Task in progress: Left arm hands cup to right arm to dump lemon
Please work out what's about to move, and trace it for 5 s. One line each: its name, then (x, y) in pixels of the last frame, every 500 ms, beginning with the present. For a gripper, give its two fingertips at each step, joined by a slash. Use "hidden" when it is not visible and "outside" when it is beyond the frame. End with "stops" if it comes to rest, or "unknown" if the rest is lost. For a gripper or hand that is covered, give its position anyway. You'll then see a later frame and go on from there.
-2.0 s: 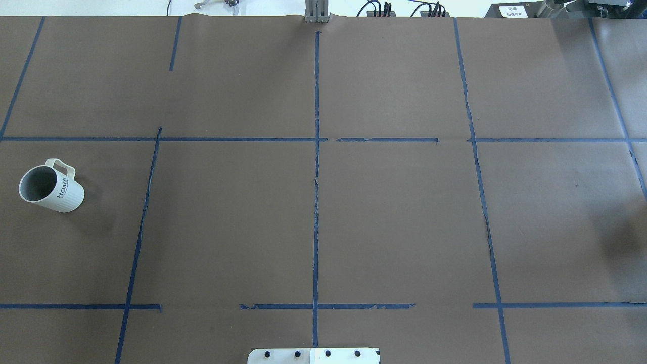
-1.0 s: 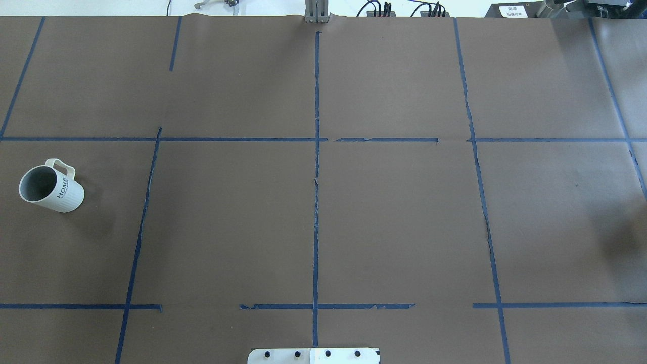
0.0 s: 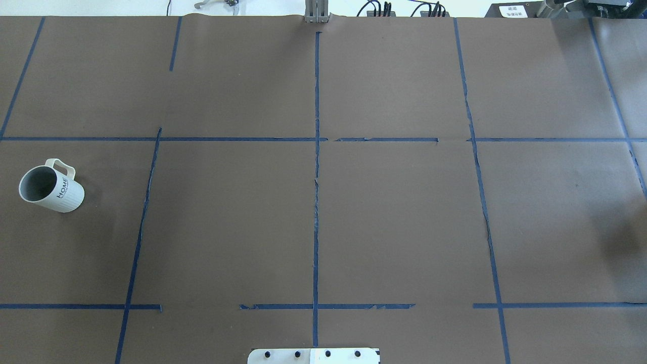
white mug: (53, 187) (53, 187) (53, 187) (56, 186) (59, 185) (80, 161) (133, 140) (186, 124) (224, 127) (253, 130) (284, 135)
robot's left gripper: outside outside/(37, 168) (7, 171)/(41, 173) (30, 183)/(44, 184) (38, 184)/(40, 184) (57, 161)/(59, 161) (108, 129)/(110, 128) (165, 124)/(168, 124) (205, 131)/(208, 130) (233, 134)/(235, 133) (262, 142)/(264, 140)
robot's right gripper: outside outside outside outside outside outside (631, 130)/outside (510, 121)/(525, 94) (420, 133)/(437, 103) (336, 165)/(361, 135) (309, 177)/(341, 148)

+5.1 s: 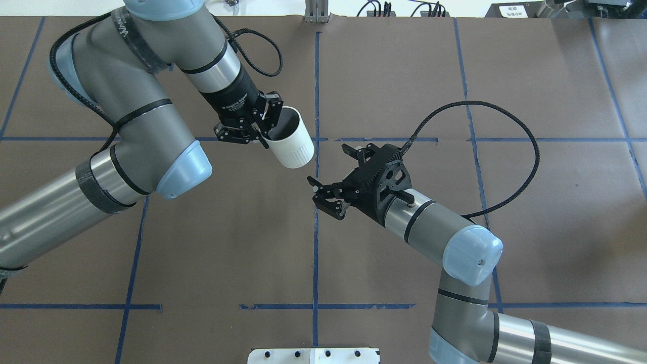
white mug: (289, 136) (312, 144) (321, 150) (322, 154) (322, 154) (324, 156) (323, 155) (322, 155) (327, 154) (368, 130) (463, 83)
robot's left gripper: (267, 144)/(269, 143) (291, 152)/(293, 151) (300, 159)/(302, 158) (300, 163)/(302, 162) (300, 164)/(302, 162) (303, 166)/(305, 164) (304, 168)/(306, 167) (277, 165)/(304, 148) (205, 149)/(247, 129) (119, 128)/(158, 125) (19, 115)/(58, 123)
robot's right gripper: (309, 178)/(341, 148) (308, 180)/(340, 151) (309, 180)/(340, 150) (309, 179)/(340, 150) (309, 179)/(340, 150) (309, 179)/(340, 150) (307, 178)/(337, 150) (307, 177)/(335, 151) (313, 176)/(341, 150) (352, 150)/(381, 130) (436, 100)/(469, 88)

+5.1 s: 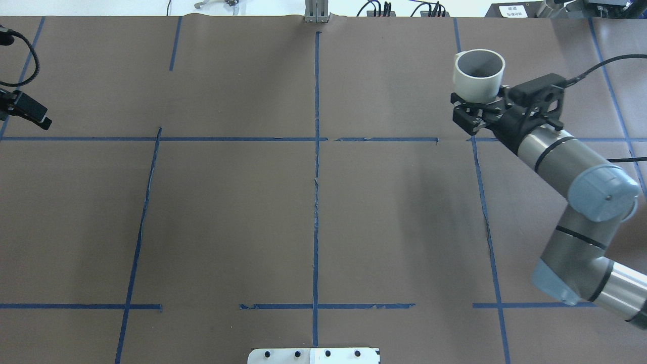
white mug: (478, 76) (578, 86) hidden hidden hidden hidden hidden hidden hidden hidden hidden
robot's left gripper: (10, 117)/(49, 125) outside/(36, 129) outside/(39, 126) stops
robot's right gripper: (451, 97)/(485, 85) (545, 103)/(584, 93) (633, 129)/outside outside outside outside outside outside outside outside outside

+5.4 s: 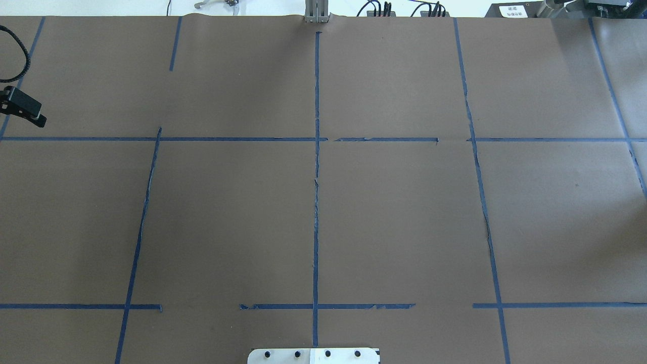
white mug: hidden hidden hidden hidden hidden hidden hidden hidden (588, 65) (489, 71) (389, 82)
robot's left gripper: outside/(42, 123) outside/(43, 123) outside/(42, 123) outside/(43, 123) outside/(42, 124) outside/(42, 125) (2, 122)/(44, 125) (6, 118)/(49, 121) (27, 111)/(68, 113) (75, 102)/(118, 98) (126, 94)/(169, 85)
robot's right gripper: outside outside outside outside outside outside outside (642, 95)/outside (563, 83)/(592, 67) (463, 92)/(492, 75) (359, 101)/(391, 87)

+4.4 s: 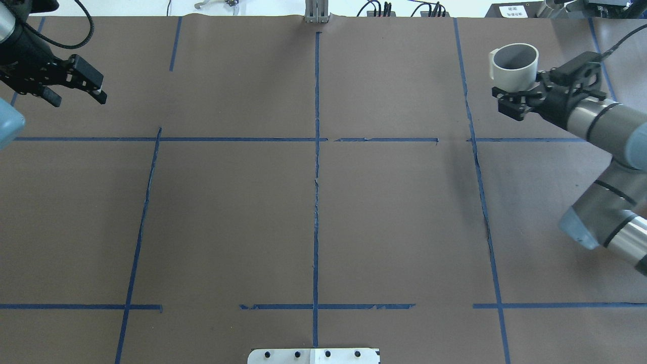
white mug: (515, 69) (414, 80) (337, 92) (310, 110) (291, 118) stops
robot's left gripper: (62, 103)/(104, 101) (114, 98)/(157, 90) (161, 95)/(203, 82) (197, 109)/(239, 94) (220, 110)/(261, 95) (235, 121)/(269, 110) (246, 125)/(271, 116) (250, 127)/(274, 119) (262, 126)/(267, 124) (266, 125)/(267, 124) (269, 122)/(270, 122)
robot's right gripper: (490, 90)/(519, 73) (381, 99)/(412, 84) (314, 109)/(348, 97) (291, 126)/(325, 114) (278, 135)/(312, 121) (273, 135)/(308, 122) (273, 137)/(308, 123) (273, 138)/(308, 124) (273, 138)/(308, 124) (273, 143)/(311, 128) (274, 147)/(312, 131)

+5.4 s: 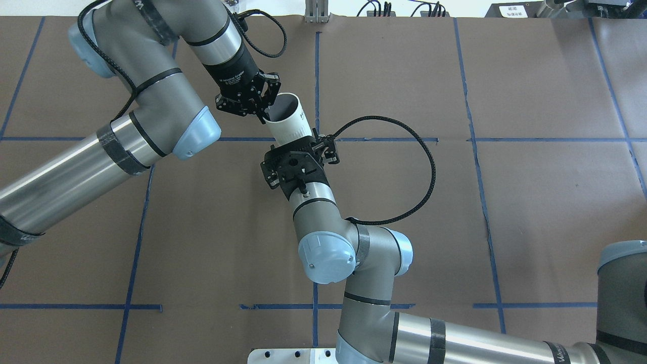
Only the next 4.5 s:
white mug: (288, 120) (229, 95) (165, 81) (91, 111) (41, 151) (33, 165) (34, 174) (39, 180) (43, 186) (43, 186)
robot's left gripper: (265, 119)/(266, 119) (226, 86)/(227, 85) (137, 74)/(138, 73) (60, 111)/(62, 110) (4, 154)/(6, 154) outside/(1, 164) (8, 173)/(9, 173) (19, 178)/(20, 178) (8, 176)/(34, 178) outside
robot's right gripper: (274, 147)/(312, 132) (273, 146)/(312, 131) (275, 130)/(314, 116) (328, 105)/(362, 92) (403, 84)/(437, 77) (470, 67)/(504, 60) (514, 56)/(549, 46) (529, 60)/(563, 50) (558, 74)/(593, 65) (631, 85)/outside

